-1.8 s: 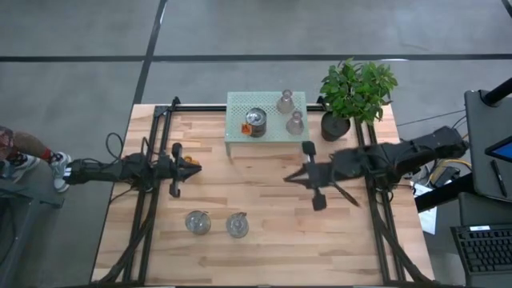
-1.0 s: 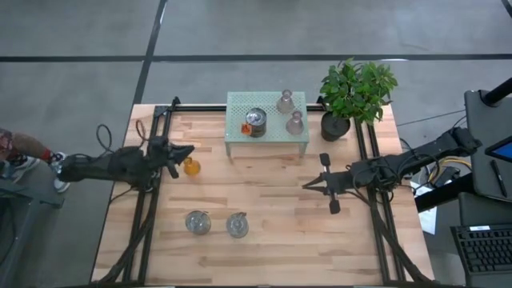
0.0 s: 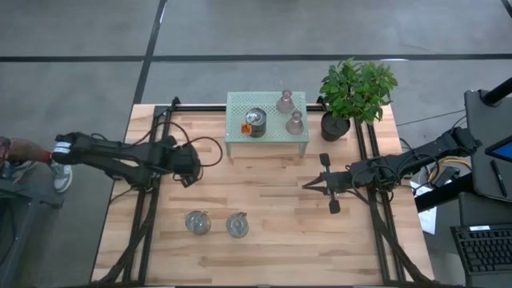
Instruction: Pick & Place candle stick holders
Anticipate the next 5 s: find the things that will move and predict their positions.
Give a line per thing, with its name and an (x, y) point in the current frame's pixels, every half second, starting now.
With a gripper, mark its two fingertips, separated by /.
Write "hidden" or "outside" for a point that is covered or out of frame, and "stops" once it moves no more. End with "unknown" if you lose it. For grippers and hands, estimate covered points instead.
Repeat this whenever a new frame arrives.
amber glass candle holder: hidden hidden hidden hidden hidden (199, 161) (205, 136) (214, 113) hidden hidden hidden
robot's left gripper: (189, 155)/(193, 163) (187, 160)/(191, 168) (189, 158)/(192, 166) (191, 160)/(194, 167) (192, 162)/(192, 163) (198, 154)/(198, 155) (198, 129)/(199, 130) (214, 103)/(214, 104) (244, 83)/(244, 84) (263, 91)/(263, 92) (269, 92)/(270, 94)

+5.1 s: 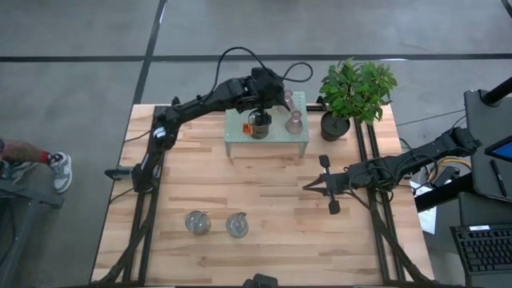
amber glass candle holder: hidden hidden (274, 91) (275, 94) (276, 98) (275, 102) (275, 104) (274, 105) (272, 105) stops
robot's left gripper: (271, 93)/(271, 94) (272, 89)/(272, 91) (267, 82)/(268, 84) (270, 87)/(271, 88) (270, 93)/(271, 94) (271, 93)/(271, 94) (271, 96)/(272, 97) (271, 95)/(272, 98) (276, 91)/(277, 94) (267, 83)/(268, 84) (263, 90)/(263, 90)

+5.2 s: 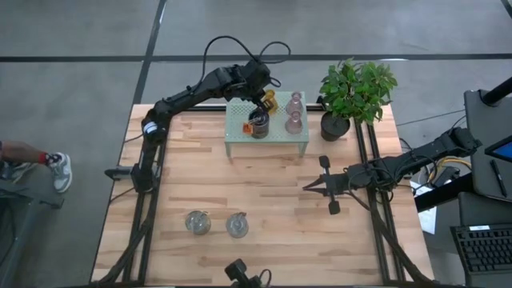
robot's left gripper: (262, 91)/(262, 91) (264, 94)/(264, 95) (269, 94)/(269, 94) (273, 93)/(273, 93) (270, 84)/(271, 85) (260, 95)/(260, 95) (256, 130)/(256, 131) (246, 190)/(246, 197) (238, 211)/(238, 219) stops

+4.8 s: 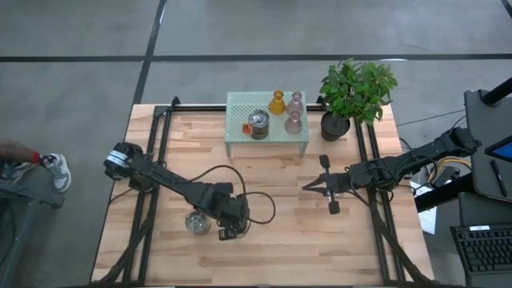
silver cylindrical candle holder: (237, 225) (235, 224) (236, 216) (234, 187) (229, 146) (226, 107) (239, 99) stops
robot's left gripper: (238, 214)/(238, 220) (239, 216)/(239, 216) (240, 209)/(240, 209) (237, 182)/(237, 182) (221, 134)/(221, 134) (214, 91)/(214, 91) (235, 88)/(235, 88) (231, 85)/(231, 85) (229, 87)/(229, 87) (227, 85)/(231, 88) (214, 92)/(219, 96)

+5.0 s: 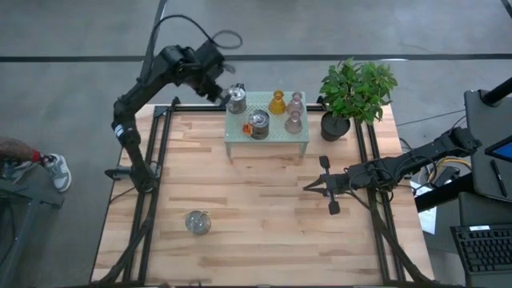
silver cylindrical candle holder: (198, 222) (198, 222) (198, 222) (202, 221) (206, 219) (220, 193) (230, 153) (233, 131) (235, 127) stops
robot's left gripper: (214, 92)/(219, 96) (212, 141)/(215, 147) (191, 196)/(192, 202) (195, 210)/(197, 216) (205, 211)/(206, 212) (217, 187)/(217, 187) (223, 142)/(223, 142) (225, 117)/(225, 117) (229, 111)/(229, 111) (230, 108)/(230, 109) (226, 105)/(229, 107)

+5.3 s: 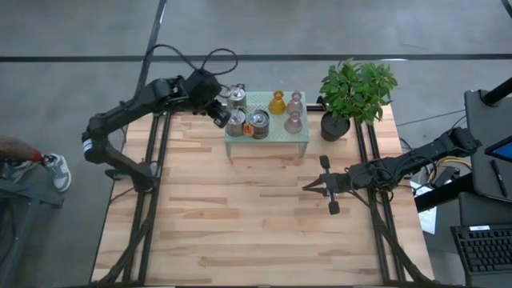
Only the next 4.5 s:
robot's left gripper: (222, 103)/(223, 104) (243, 162)/(243, 163) (217, 174)/(217, 174) (206, 174)/(206, 175) stops
robot's right gripper: (303, 189)/(303, 189) (306, 185)/(306, 185) (315, 179)/(314, 179) (320, 173)/(320, 173) stops

